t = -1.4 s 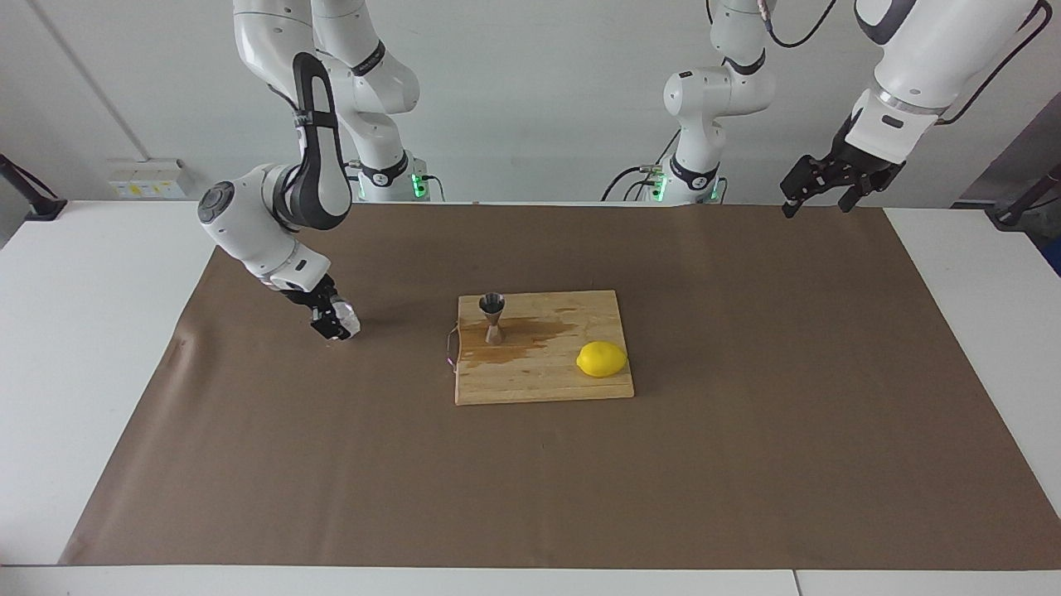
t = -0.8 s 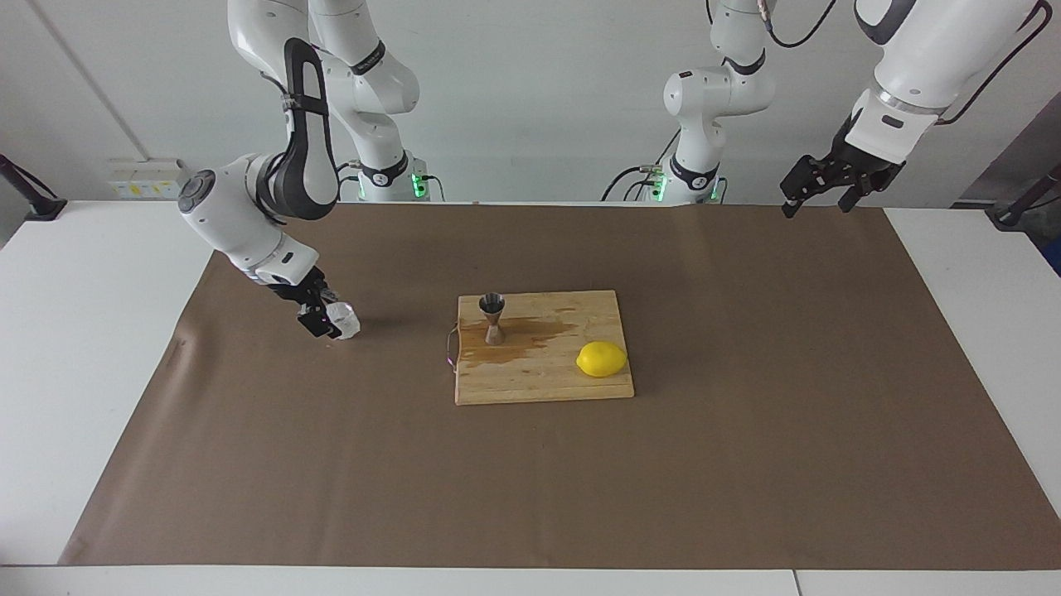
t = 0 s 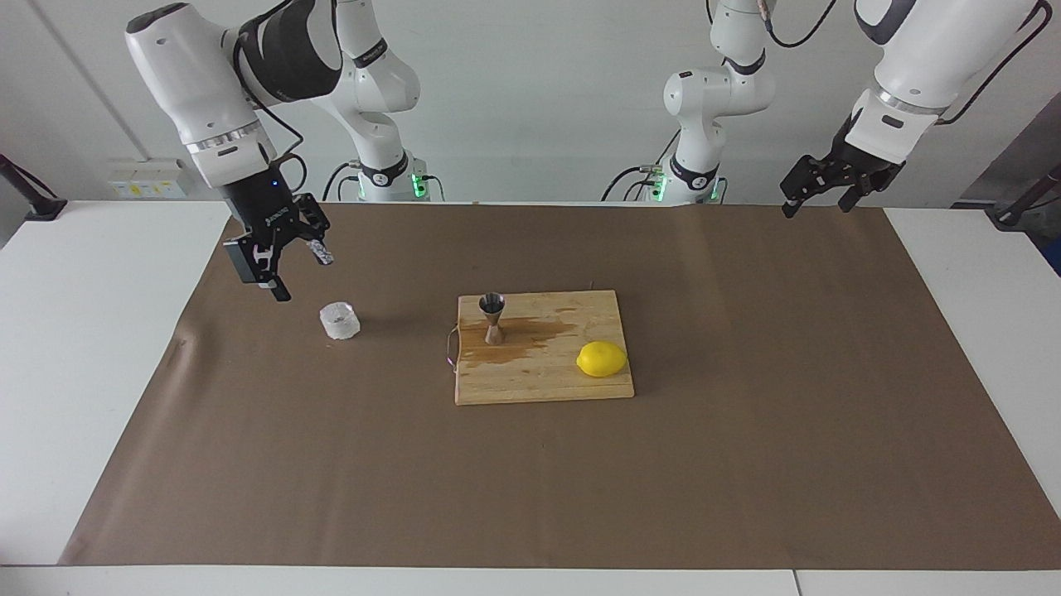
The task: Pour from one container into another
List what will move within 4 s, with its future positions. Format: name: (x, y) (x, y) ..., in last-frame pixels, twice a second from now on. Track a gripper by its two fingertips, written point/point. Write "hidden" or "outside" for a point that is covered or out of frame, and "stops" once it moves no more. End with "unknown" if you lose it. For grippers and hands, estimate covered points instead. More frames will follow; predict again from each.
robot's right gripper: (288, 300)/(325, 266) (284, 267)/(347, 241) (246, 234)/(316, 228) (243, 230)/(304, 237) (253, 221)/(311, 228) (254, 222)/(311, 228) (258, 222)/(315, 228) stops

